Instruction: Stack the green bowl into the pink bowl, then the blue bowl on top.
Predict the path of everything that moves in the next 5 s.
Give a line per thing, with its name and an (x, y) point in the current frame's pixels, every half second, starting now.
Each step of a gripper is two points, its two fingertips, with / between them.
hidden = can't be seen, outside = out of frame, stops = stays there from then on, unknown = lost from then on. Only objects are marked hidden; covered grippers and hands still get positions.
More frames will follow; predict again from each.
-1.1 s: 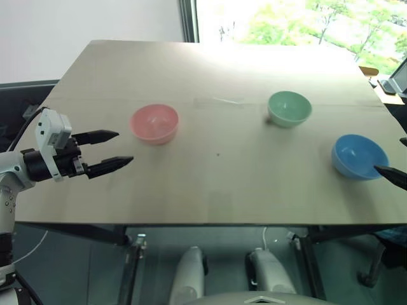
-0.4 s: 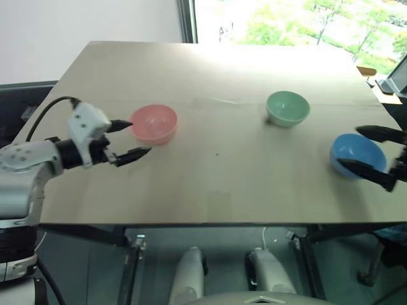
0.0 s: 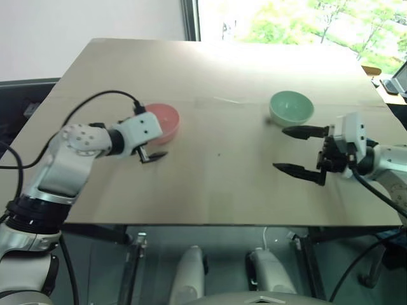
pink bowl: (155, 124) (157, 119) (215, 139) stops
green bowl: (289, 109) (289, 109) (289, 109) (289, 109) (286, 108) (288, 106) (266, 116) (226, 134) (218, 137) stops
left gripper: (151, 125)/(168, 152) (167, 134)/(172, 139) (215, 159)/(218, 163) (220, 136)/(222, 160) (192, 114)/(208, 140) (179, 123)/(197, 148) (172, 123)/(191, 147) (171, 118)/(191, 140) (204, 121)/(218, 148) (224, 129)/(232, 160) (227, 130)/(233, 162)
right gripper: (282, 131)/(272, 164) (277, 133)/(267, 166) (286, 147)/(275, 179) (299, 135)/(282, 161) (297, 106)/(281, 130) (283, 116)/(275, 126) (260, 120)/(256, 134) (228, 118)/(223, 148) (285, 123)/(266, 148) (326, 145)/(307, 160) (336, 156)/(333, 161)

